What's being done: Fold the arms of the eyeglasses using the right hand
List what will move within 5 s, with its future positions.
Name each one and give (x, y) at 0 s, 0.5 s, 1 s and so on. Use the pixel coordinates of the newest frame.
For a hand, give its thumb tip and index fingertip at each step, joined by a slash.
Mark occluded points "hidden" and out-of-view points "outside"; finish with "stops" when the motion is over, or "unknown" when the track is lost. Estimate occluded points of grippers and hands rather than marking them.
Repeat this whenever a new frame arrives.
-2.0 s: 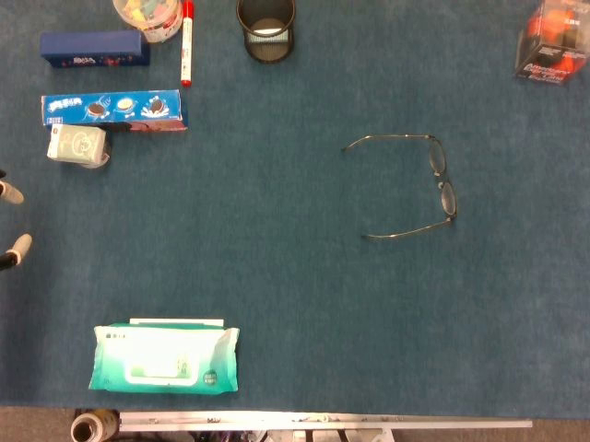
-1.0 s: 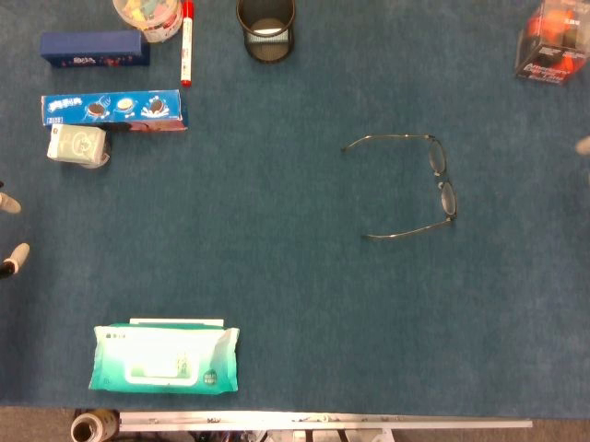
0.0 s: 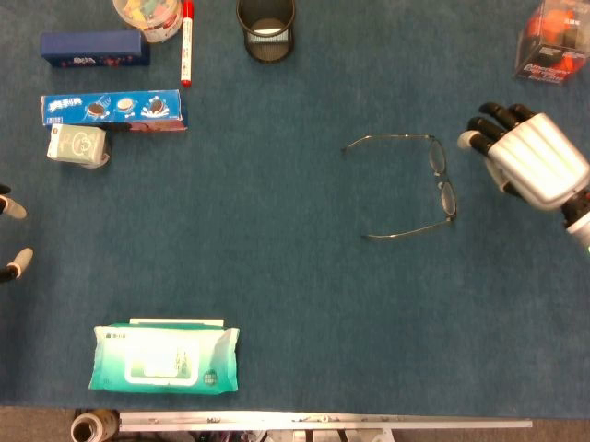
thin-framed eyeglasses: (409, 184) (409, 184) (409, 184) (410, 184) (413, 184) (443, 176) (464, 171) stops
right robot hand: (488, 160)/(461, 145) (482, 177)/(453, 162) (477, 185)/(449, 174) (472, 199)/(443, 187) (476, 203)/(449, 195) (488, 207)/(465, 198) (496, 205)/(475, 195) (505, 192)/(481, 180) (495, 180)/(467, 159) (459, 201)/(419, 143) (453, 206)/(410, 147)

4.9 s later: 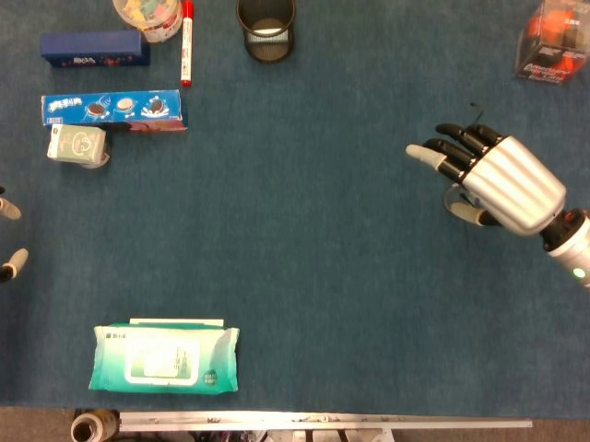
right robot hand: (453, 207)/(408, 149) (456, 200)/(415, 139) (464, 192)/(425, 131) (468, 183)/(431, 120) (467, 178)/(431, 114) (464, 175)/(427, 113) (462, 168)/(419, 117) (458, 167)/(412, 124) (463, 166)/(417, 124) (466, 164)/(421, 120) (460, 164)/(417, 119)

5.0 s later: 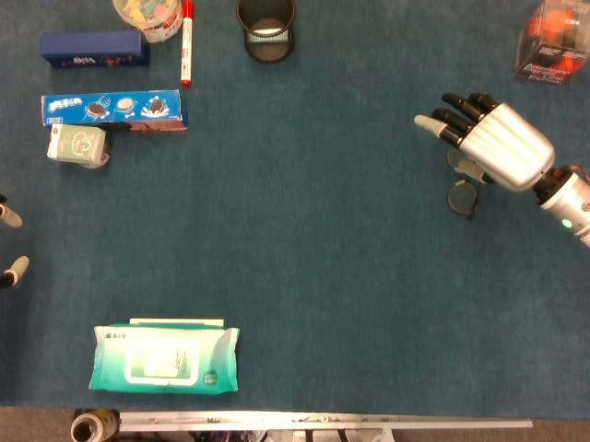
right robot hand: (460, 164)/(417, 119) (458, 168)/(416, 123) (458, 160)/(417, 118) (460, 154)/(420, 114) (461, 152)/(423, 114) (462, 156)/(424, 118) (463, 162)/(425, 124) (465, 166)/(427, 129) (463, 167)/(425, 130) (462, 165)/(425, 127) (463, 150)/(429, 109)

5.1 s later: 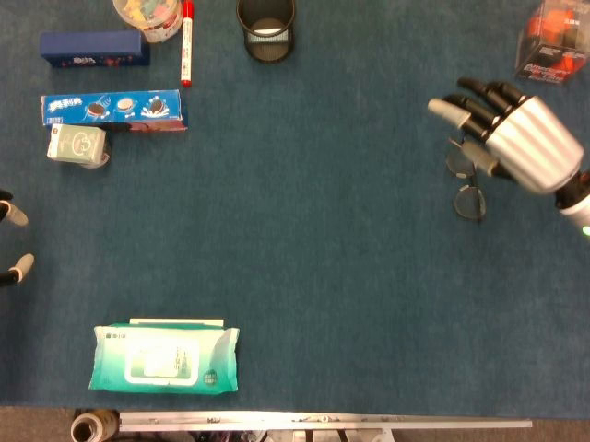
thin-framed eyeglasses: (466, 172) (466, 172) (466, 172) (466, 172) (466, 173) (459, 175) (449, 180) stops
right robot hand: (464, 146)/(431, 105) (483, 89)/(458, 35) (489, 85)/(473, 10) (486, 78)/(473, 1) (471, 90)/(458, 11) (464, 110)/(449, 37) (463, 135)/(444, 62) (457, 153)/(434, 84) (451, 157)/(425, 89) (453, 154)/(428, 85) (462, 158)/(439, 89)

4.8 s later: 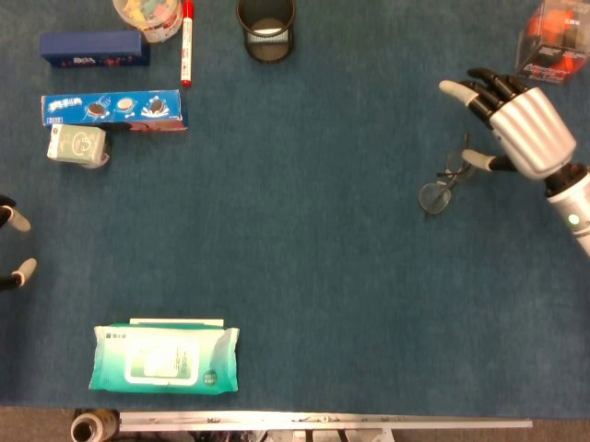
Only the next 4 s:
left robot hand: (34, 261)/(29, 228) (33, 262)/(27, 230) (32, 262)/(27, 231) (32, 263)/(27, 232) (33, 263)/(27, 232) (33, 264)/(27, 232) (34, 258)/(29, 226) (37, 246)/(31, 214) (40, 235)/(34, 202)
right robot hand: (464, 154)/(442, 85) (460, 164)/(436, 96) (454, 171)/(429, 105) (448, 174)/(424, 112) (450, 178)/(426, 118) (451, 180)/(427, 121) (482, 166)/(464, 101) (539, 162)/(531, 92) (587, 171)/(588, 101)

